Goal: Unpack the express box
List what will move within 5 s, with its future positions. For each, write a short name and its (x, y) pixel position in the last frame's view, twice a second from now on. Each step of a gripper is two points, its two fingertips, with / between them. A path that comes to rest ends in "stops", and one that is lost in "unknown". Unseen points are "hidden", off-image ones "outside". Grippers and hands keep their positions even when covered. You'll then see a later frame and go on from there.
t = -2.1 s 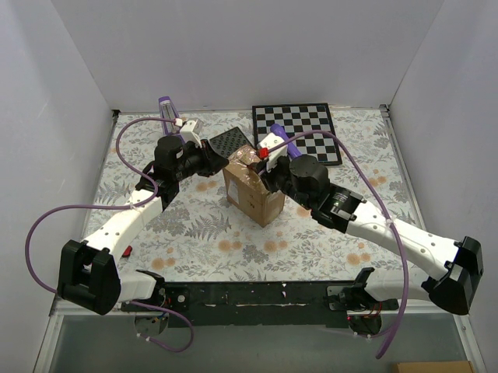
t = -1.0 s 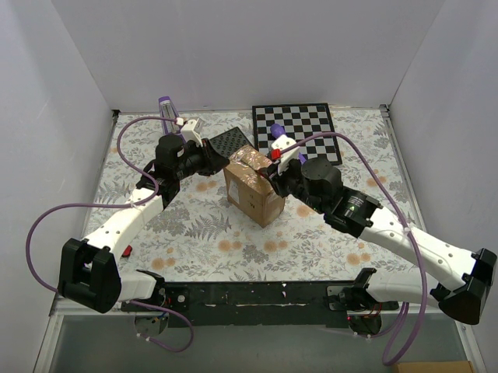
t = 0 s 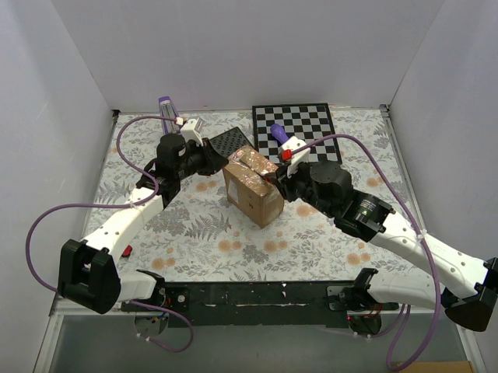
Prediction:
taped cardboard box: (254, 186) (254, 187) (253, 188) (253, 188) (252, 188) (253, 189) (257, 187) (261, 187) stops
red and black utility knife: (277, 180) (279, 183) (281, 184) (282, 185) (282, 187) (285, 190) (291, 192) (289, 182) (283, 176) (263, 190) (257, 206)
robot's left gripper: (224, 159)/(226, 159) (223, 159)/(226, 159) (222, 160)/(224, 160) (222, 161)/(224, 160) (221, 161)/(223, 160) (219, 161)/(221, 161) (205, 155)/(207, 155) (201, 154)/(208, 153) (202, 144)/(217, 142) (234, 143)/(243, 156) (251, 177)/(249, 200)
robot's right gripper: (272, 176)/(277, 172) (275, 179)/(280, 175) (276, 182)/(282, 177) (279, 184)/(284, 180) (281, 187)/(286, 182) (285, 192)/(290, 188) (297, 202)/(302, 197) (300, 204)/(305, 200) (290, 185)/(295, 180) (269, 197)/(273, 191) (262, 210)/(264, 205)

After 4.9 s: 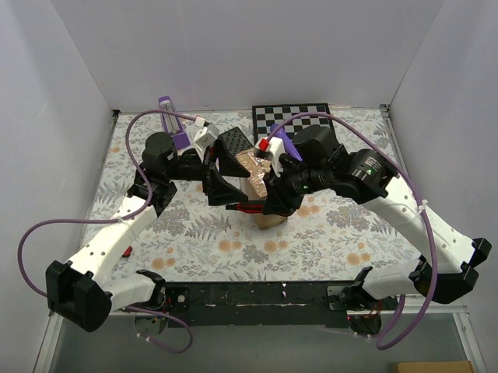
red and black utility knife: (257, 207) (261, 202) (265, 197) (269, 191) (269, 179) (269, 168) (272, 161) (278, 164) (288, 167) (295, 169) (298, 168)
robot's left gripper: (250, 174)/(248, 197) (253, 192)/(251, 212) (255, 205)/(254, 208) (260, 195)/(259, 199) (262, 186)/(261, 190) (263, 179)/(262, 182) (267, 177)/(265, 180) (271, 180)/(269, 183) (266, 164)/(271, 179) (224, 143)/(248, 143) (225, 147)/(246, 148)
robot's right gripper: (263, 210)/(265, 205) (259, 205)/(262, 200) (260, 204)/(263, 199) (257, 201)/(272, 178) (276, 189)/(295, 171) (261, 176)/(276, 159) (254, 169)/(263, 156) (252, 164)/(255, 160) (281, 160)/(286, 155) (280, 163)/(286, 160) (287, 160)/(293, 157)

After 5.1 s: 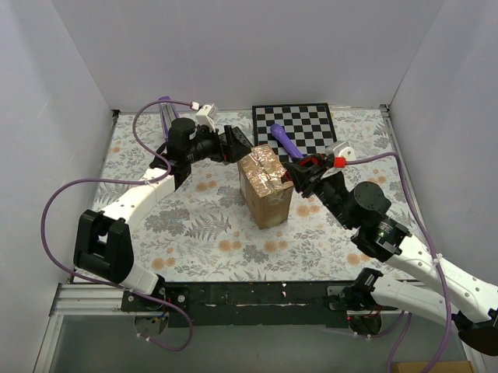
taped cardboard box: (265, 186) (265, 186) (265, 186) (264, 187) (263, 187) (258, 188) (252, 190) stops
red and black utility knife: (300, 168) (297, 169) (296, 169) (295, 169) (290, 168) (283, 165) (276, 165) (277, 167) (281, 171) (274, 169) (268, 168)
robot's left gripper: (232, 146)/(250, 149) (240, 151)/(251, 155) (244, 152)/(250, 154) (245, 153)/(250, 155) (246, 154)/(247, 155) (237, 159)/(238, 159) (228, 162)/(229, 162) stops
robot's right gripper: (286, 161)/(292, 158) (282, 162)/(288, 159) (281, 163)/(287, 160) (281, 163)/(286, 160) (278, 164)/(284, 161) (271, 159)/(277, 155) (264, 160)/(269, 156) (264, 162)/(270, 158) (268, 167)/(274, 163) (256, 165)/(261, 160) (252, 163)/(257, 158)

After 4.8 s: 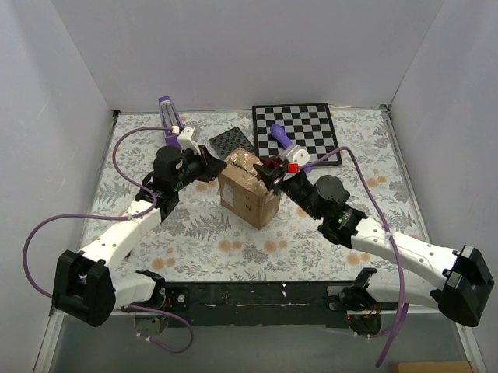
taped cardboard box: (249, 189) (249, 189) (250, 189) (252, 189) (253, 190) (252, 191) (251, 191) (246, 185) (243, 182) (239, 180) (236, 178)
red and black utility knife: (269, 168) (268, 169) (274, 174) (281, 177) (284, 176) (286, 176) (289, 178) (287, 179) (293, 181) stops
robot's left gripper: (224, 162)/(226, 163) (224, 163)/(226, 163) (224, 163)/(226, 163) (225, 163)/(227, 163) (226, 164)/(227, 164) (224, 164)/(226, 164) (222, 164)/(223, 164) (215, 162)/(217, 161) (215, 162)/(217, 161) (206, 158)/(208, 158) (197, 155)/(219, 153)
robot's right gripper: (254, 163)/(259, 158) (254, 164)/(259, 159) (262, 169)/(267, 164) (270, 172)/(275, 167) (273, 174)/(278, 169) (276, 176)/(281, 171) (281, 180)/(286, 176) (288, 188)/(292, 184) (289, 188)/(293, 184) (299, 193)/(303, 190) (296, 189)/(301, 186)

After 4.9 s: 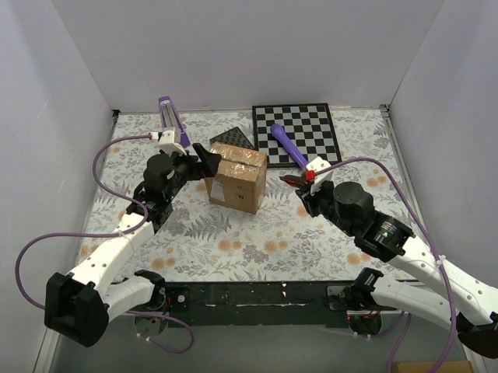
red and black utility knife: (297, 182) (289, 177) (272, 183) (267, 189) (269, 187) (273, 184) (273, 182) (272, 186) (272, 189) (272, 185) (273, 181)
robot's left gripper: (197, 156)/(219, 154) (209, 134)/(229, 136) (244, 156)/(247, 174) (261, 177)/(257, 198) (261, 193)/(260, 201) (261, 194)/(261, 198) (262, 193)/(262, 196) (263, 199)/(262, 203) (262, 199)/(261, 203) (263, 198)/(262, 202) (263, 194)/(262, 198)
robot's right gripper: (297, 189)/(301, 186) (288, 186)/(292, 183) (268, 193)/(271, 189) (262, 201)/(264, 197) (263, 200)/(265, 195) (266, 207)/(280, 183) (271, 202)/(288, 178) (263, 193)/(272, 179) (264, 193)/(266, 189) (263, 197)/(271, 184) (262, 184)/(270, 172)

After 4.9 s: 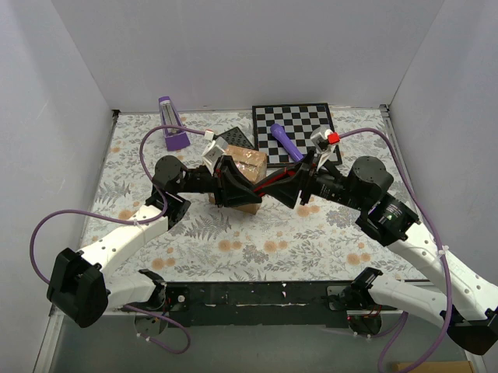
taped cardboard box: (236, 178) (236, 178) (236, 178) (236, 178) (236, 178) (236, 178) (236, 178) (240, 179) (244, 181) stops
red and black utility knife: (273, 181) (273, 184) (273, 188) (274, 188) (290, 179) (297, 169) (294, 166) (292, 167) (294, 169) (298, 172) (301, 175)
robot's left gripper: (263, 194)/(262, 198) (263, 197)/(262, 201) (263, 199)/(262, 203) (264, 197)/(263, 204) (248, 152)/(261, 169) (200, 142)/(226, 143) (200, 149)/(222, 150) (214, 158)/(226, 159) (205, 159)/(230, 159) (213, 154)/(231, 154) (222, 158)/(227, 158)
robot's right gripper: (263, 186)/(271, 175) (259, 181)/(264, 173) (260, 188)/(266, 179) (263, 188)/(265, 184) (294, 174)/(299, 173) (306, 164)/(309, 167) (298, 163)/(300, 166) (297, 164)/(300, 166) (305, 164)/(308, 166) (311, 170)/(314, 172) (307, 172)/(310, 174)

